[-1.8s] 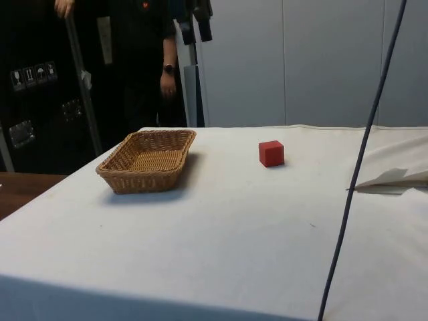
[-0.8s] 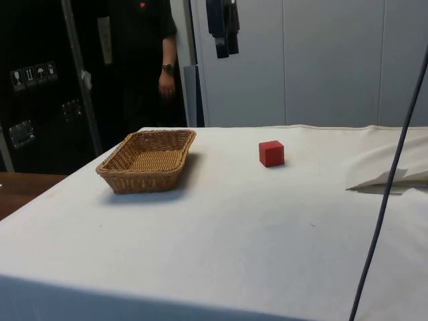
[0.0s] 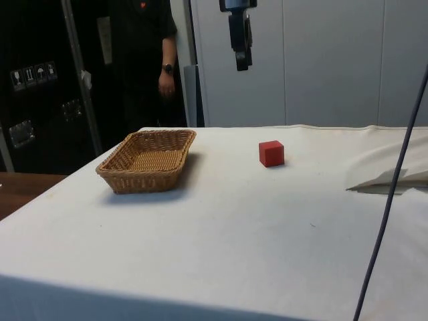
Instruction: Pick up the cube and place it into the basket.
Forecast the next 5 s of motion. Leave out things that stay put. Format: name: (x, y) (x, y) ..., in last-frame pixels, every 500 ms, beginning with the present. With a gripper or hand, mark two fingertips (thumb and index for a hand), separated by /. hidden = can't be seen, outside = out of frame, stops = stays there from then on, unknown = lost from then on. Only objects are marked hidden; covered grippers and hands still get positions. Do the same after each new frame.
robot gripper: (242, 70)/(247, 64) (250, 74)/(251, 68) (254, 77)/(252, 71) (258, 86)/(254, 79) (264, 100)/(256, 92) (276, 117)/(265, 107) (288, 134)/(275, 122) (281, 141)/(269, 127) (280, 145)/(268, 131) (281, 152)/(269, 137) (277, 152)/(266, 138)
human hand on the left: outside outside outside outside outside outside outside (72, 4)/(68, 8) (72, 11)/(66, 13) (69, 15)/(64, 17) (69, 15)/(64, 18)

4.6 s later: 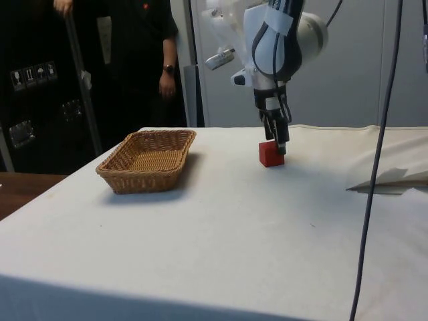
red cube: (272, 154) (267, 150) (263, 147) (259, 143) (241, 128) (222, 118) (202, 109) (181, 109) (162, 120) (158, 137) (155, 151)
robot gripper: (282, 153)/(270, 138) (276, 152)/(266, 138) (269, 150)/(261, 138) (263, 149)/(257, 138) (244, 133)/(239, 123) (224, 123)/(220, 114) (203, 114)/(201, 106) (182, 113)/(180, 105) (162, 126)/(162, 116) (157, 143)/(158, 133) (154, 156)/(155, 144)

